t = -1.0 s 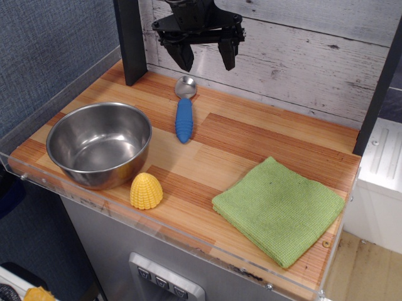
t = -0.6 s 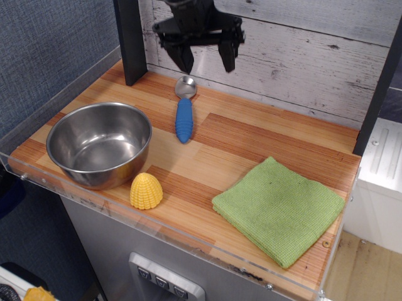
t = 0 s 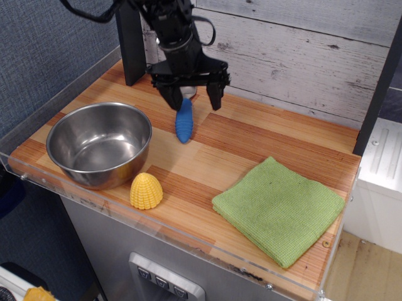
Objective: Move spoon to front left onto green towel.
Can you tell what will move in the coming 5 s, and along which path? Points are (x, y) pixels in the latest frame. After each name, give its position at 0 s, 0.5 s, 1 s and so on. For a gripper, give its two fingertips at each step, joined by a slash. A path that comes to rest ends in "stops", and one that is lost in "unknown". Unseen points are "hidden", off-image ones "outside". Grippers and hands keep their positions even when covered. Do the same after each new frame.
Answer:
spoon with blue handle: (185, 109) (185, 109) (183, 109) (183, 111) (191, 106) (216, 98) (249, 118) (277, 166) (272, 195) (271, 194) (269, 193)
black robot gripper: (177, 110)/(216, 110) (173, 119)/(205, 118) (173, 116)/(193, 116) (173, 119)/(194, 118) (181, 114)/(203, 113) (205, 106)/(228, 104) (236, 125)/(262, 125) (263, 170)/(291, 175) (258, 201)/(283, 208) (257, 181)/(292, 186) (256, 161)/(302, 163)

